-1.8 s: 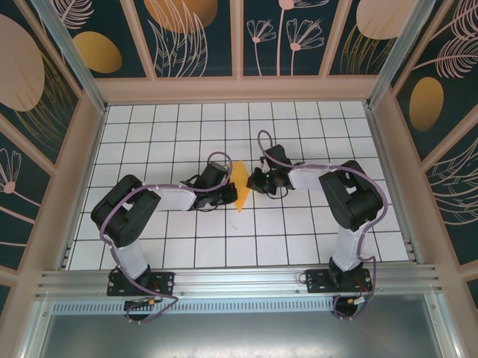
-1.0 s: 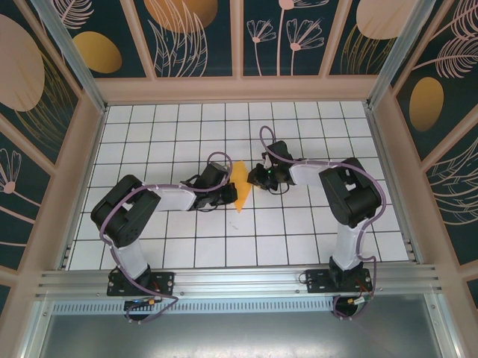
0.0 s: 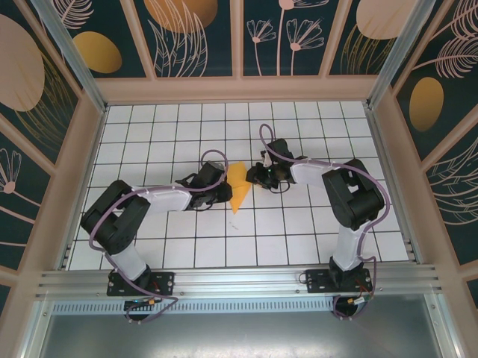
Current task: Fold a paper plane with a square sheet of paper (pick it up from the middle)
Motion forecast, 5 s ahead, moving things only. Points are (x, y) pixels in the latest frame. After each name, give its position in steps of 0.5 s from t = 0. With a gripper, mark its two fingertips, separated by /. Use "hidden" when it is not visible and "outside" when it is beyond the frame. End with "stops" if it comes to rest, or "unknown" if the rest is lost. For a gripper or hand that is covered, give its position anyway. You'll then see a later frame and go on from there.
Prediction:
folded orange paper: (238, 184) (238, 184) (238, 184) (238, 184) (239, 184) (239, 184) (238, 184) (236, 183) (242, 190) (245, 194) (246, 194)
robot's left gripper: (224, 193)/(229, 192) (224, 195)/(227, 195) (221, 194)/(224, 194) (229, 187)/(233, 186) (226, 194)/(229, 194) (226, 194)/(229, 194) (226, 194)/(228, 194) (226, 194)/(229, 193) (229, 188)/(233, 185) (240, 194)/(242, 192) (241, 200)/(241, 200)
robot's right gripper: (247, 180)/(253, 183) (245, 181)/(251, 184) (246, 181)/(253, 183) (247, 180)/(253, 183) (246, 179)/(253, 182) (243, 179)/(250, 182) (239, 190)/(245, 192) (238, 191)/(241, 192) (243, 195)/(243, 195) (248, 202)/(252, 201) (250, 208)/(254, 207)

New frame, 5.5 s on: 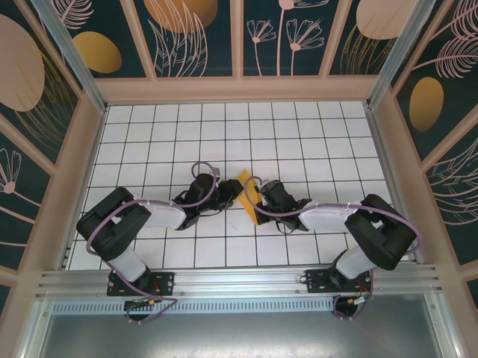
robot's left gripper: (241, 192)/(244, 187) (243, 196)/(248, 187) (247, 198)/(252, 187) (249, 197)/(253, 188) (250, 197)/(254, 188) (251, 198)/(255, 188) (252, 197)/(255, 188) (251, 194)/(253, 191) (251, 194)/(252, 192) (253, 192)/(257, 186) (252, 193)/(258, 185)

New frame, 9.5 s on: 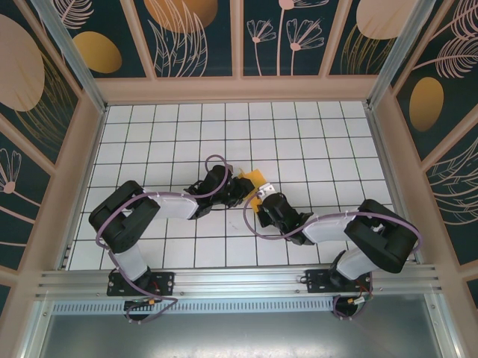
robot's left gripper: (251, 191)/(254, 188) (252, 189)/(253, 189) (252, 183)/(253, 183) (251, 183)/(251, 183) (248, 183)/(248, 183) (247, 182)/(247, 181) stops
robot's right gripper: (262, 204)/(262, 203) (261, 204)/(262, 203) (267, 193)/(270, 193) (265, 181)/(265, 181) (264, 186)/(264, 186) (263, 185)/(264, 185) (263, 185)/(264, 185) (258, 189)/(258, 189) (254, 195)/(255, 195) (254, 198)/(255, 198) (258, 193)/(259, 193)

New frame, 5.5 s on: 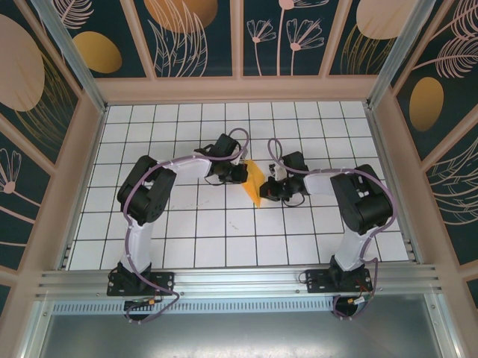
robot's left gripper: (244, 179)/(245, 179) (242, 178)/(243, 178) (241, 179)/(242, 179) (241, 179)/(242, 179) (241, 179)/(242, 179) (241, 179)/(241, 179) (240, 179)/(240, 179) (238, 178)/(240, 179) (234, 162)/(239, 161) (246, 172)/(247, 172) (240, 180)/(242, 179)
robot's right gripper: (259, 195)/(260, 196) (258, 194)/(259, 194) (258, 192)/(259, 192) (254, 186)/(254, 186) (252, 193)/(252, 193) (251, 195)/(252, 195) (249, 198)/(249, 198) stops

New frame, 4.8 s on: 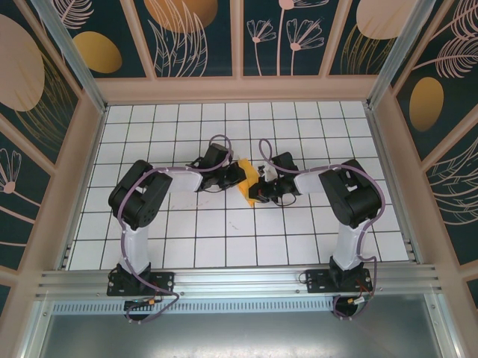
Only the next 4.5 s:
robot's left gripper: (244, 178)/(245, 177) (240, 180)/(241, 180) (239, 180)/(240, 180) (238, 180)/(239, 180) (238, 180)/(239, 180) (238, 180)/(239, 180) (233, 175)/(237, 174) (242, 164)/(243, 163) (242, 177)/(242, 176) (239, 172)/(240, 171)
robot's right gripper: (247, 198)/(247, 198) (247, 197)/(247, 197) (244, 186)/(244, 186) (241, 191)/(242, 192) (242, 192)/(242, 192) (240, 198)/(241, 198) stops

